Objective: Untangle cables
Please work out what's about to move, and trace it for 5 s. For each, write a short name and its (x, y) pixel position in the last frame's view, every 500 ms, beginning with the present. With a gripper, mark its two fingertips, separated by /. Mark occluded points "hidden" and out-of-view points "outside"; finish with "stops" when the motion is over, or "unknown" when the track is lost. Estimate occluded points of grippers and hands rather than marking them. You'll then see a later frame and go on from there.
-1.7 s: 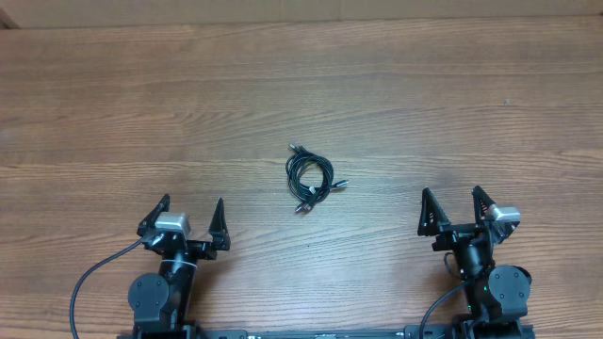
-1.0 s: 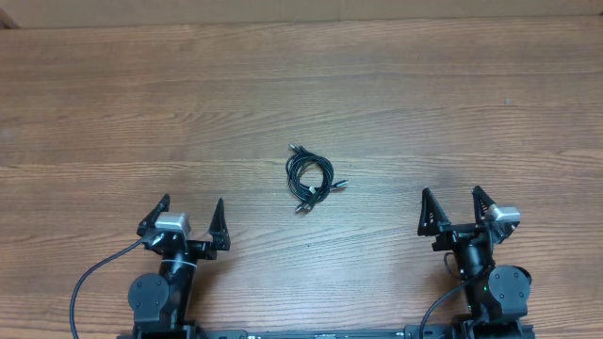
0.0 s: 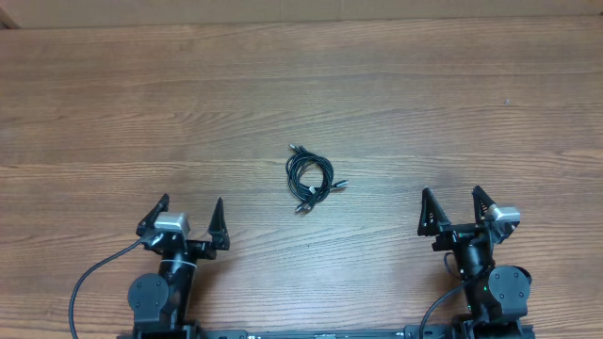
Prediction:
black coiled cable bundle: (311, 178) (311, 178) (311, 178) (311, 178) (311, 178) (311, 178) (311, 178) (311, 178) (310, 176) (317, 167) (350, 165)
robot's left gripper: (169, 196)/(218, 199) (176, 198)/(223, 201) (178, 183)/(227, 190) (189, 171)/(234, 173) (210, 127)/(254, 135) (263, 146)/(303, 166) (267, 146)/(305, 168) (276, 159)/(302, 175) (286, 169)/(298, 176) (302, 153)/(302, 153) (342, 161)/(343, 161)
robot's right gripper: (429, 190)/(474, 189) (429, 190)/(474, 189) (429, 190)/(474, 189) (429, 190)/(473, 189) (422, 201)/(464, 206) (415, 199)/(458, 207) (406, 197)/(448, 208) (397, 197)/(437, 206) (396, 197)/(435, 206) (396, 191)/(420, 196) (389, 181)/(399, 182)

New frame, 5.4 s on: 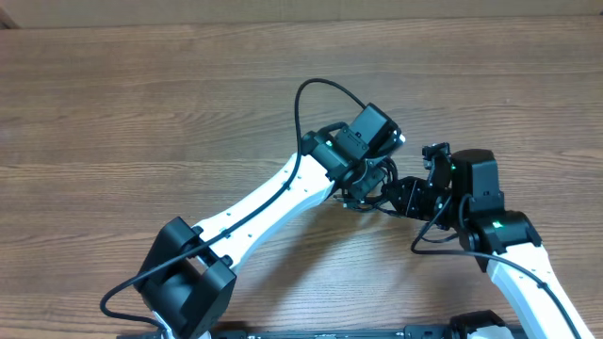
black coiled cable bundle: (373, 185) (376, 183) (385, 184) (381, 181) (366, 175) (363, 175) (362, 184) (343, 191) (336, 188) (333, 187) (335, 179)
robot's left gripper: (361, 169)/(361, 169) (368, 168)/(368, 168) (373, 169)/(373, 169) (363, 157)/(364, 158) (361, 157)/(361, 157) (375, 167)/(375, 167) (366, 171)/(366, 171) (336, 153)/(358, 172) (311, 148)/(339, 168) (308, 165)/(330, 179) (317, 174)/(318, 174)
robot's right gripper: (385, 190)/(389, 191) (385, 196)/(390, 197) (393, 196)/(393, 196) (437, 224)/(437, 224) (390, 185)/(405, 193) (376, 177)/(389, 182) (395, 199)/(409, 206) (399, 197)/(420, 208) stops

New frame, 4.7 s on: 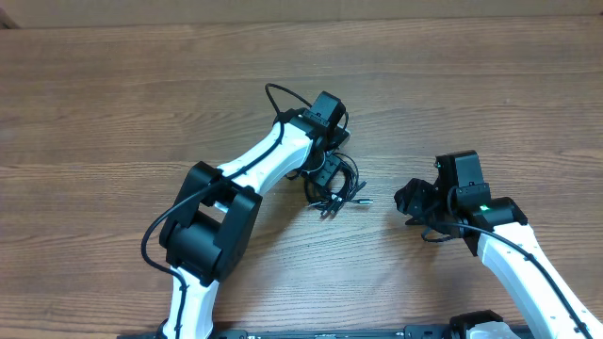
black coiled cable bundle: (333, 187) (336, 173) (349, 166) (362, 159) (370, 156) (376, 156) (370, 160) (356, 166) (355, 170) (353, 174) (346, 165)
robot's left gripper: (309, 168)/(328, 181) (323, 155)/(324, 155) (337, 129)/(337, 129) (345, 133)/(345, 133) (357, 133)/(357, 133) (359, 140)/(359, 140) (345, 126)/(345, 126) (349, 133)/(350, 133) (353, 146)/(353, 146) (326, 141)/(339, 150) (306, 145)/(326, 159)
robot's right gripper: (399, 198)/(420, 209) (394, 195)/(417, 204) (384, 159)/(402, 162) (376, 159)/(391, 160) (385, 161)/(387, 162) (403, 180)/(403, 180) (428, 182)/(448, 191) (371, 164)/(400, 168) (383, 158)/(393, 160) (382, 162)/(383, 162) (376, 152)/(376, 152)

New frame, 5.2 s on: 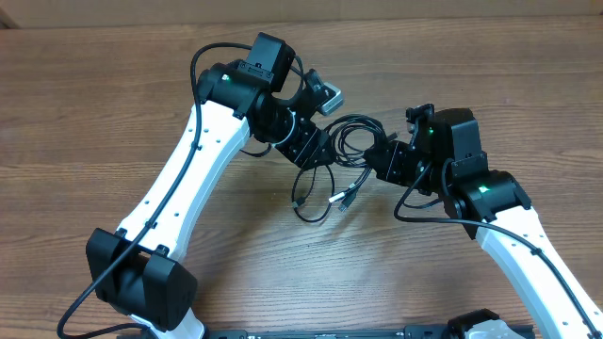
black coiled cable bundle: (343, 159) (335, 164) (324, 167) (312, 170) (317, 187) (321, 196) (322, 192) (322, 182) (321, 172) (321, 171) (329, 174)
robot's left gripper: (316, 145)/(334, 159) (324, 142)/(341, 156) (327, 144)/(336, 153) (312, 149)/(312, 149) (313, 175)/(313, 175) (322, 185)/(323, 186) (324, 178)/(324, 179) (290, 139)/(290, 139) (308, 144)/(309, 145) (320, 160)/(320, 160) (301, 144)/(312, 157)
robot's right gripper: (370, 156)/(370, 156) (357, 164)/(357, 164) (345, 171)/(345, 171) (355, 176)/(384, 188) (368, 166)/(403, 180) (350, 165)/(373, 174) (368, 197)/(368, 197) (436, 203)/(436, 203) (356, 157)/(367, 157) (345, 154)/(345, 154) (345, 159)/(345, 159)

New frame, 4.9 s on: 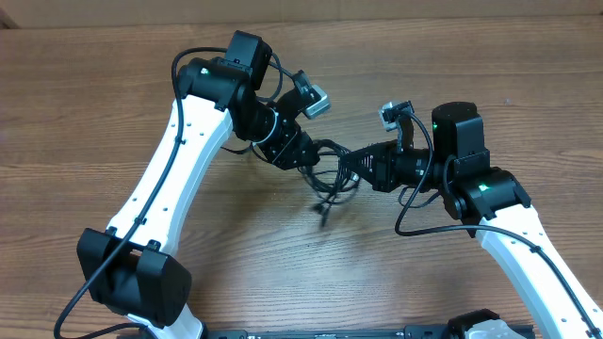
black coiled cable bundle: (329, 173) (334, 178) (344, 192) (351, 179) stops
robot's left gripper: (303, 145)/(316, 160) (300, 137)/(312, 150) (300, 137)/(313, 150) (305, 151)/(319, 165) (315, 157)/(328, 172) (309, 171)/(323, 180) (315, 174)/(333, 176) (318, 179)/(335, 178) (316, 176)/(333, 176) (321, 177)/(336, 177) (326, 182)/(326, 182)
robot's right gripper: (345, 159)/(345, 159) (345, 159)/(345, 159) (384, 199)/(395, 199) (379, 199)/(392, 200) (377, 197)/(391, 200) (402, 196)/(417, 204) stops

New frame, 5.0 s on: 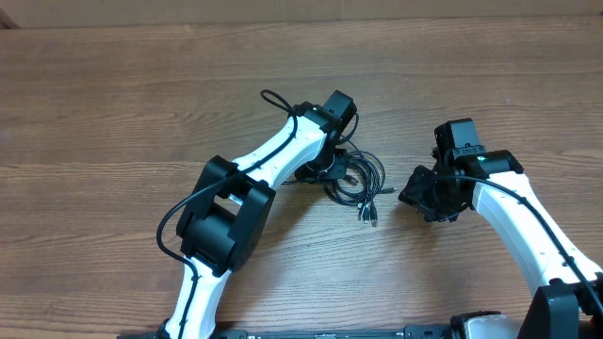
black coiled cable bundle: (353, 178) (340, 169) (345, 177) (339, 174) (329, 168) (320, 166) (312, 164) (303, 162) (318, 170) (301, 160) (305, 158)
robot's left gripper: (326, 182)/(326, 182) (325, 158)/(325, 158) (340, 163)/(340, 163) (324, 150)/(324, 150) (320, 149)/(323, 151) (322, 150)/(322, 150) (315, 145)/(315, 145) (308, 136)/(308, 137) (322, 154)/(322, 154) (299, 138)/(299, 138) (307, 140)/(307, 140)
robot's right gripper: (403, 199)/(418, 207) (377, 177)/(389, 181) (354, 172)/(366, 174) (356, 178)/(356, 178) (344, 174)/(344, 174) (341, 175)/(341, 175) (342, 189)/(342, 189) (337, 183)/(346, 184) (337, 161)/(348, 157) (329, 162)/(338, 150) (327, 162)/(333, 146)

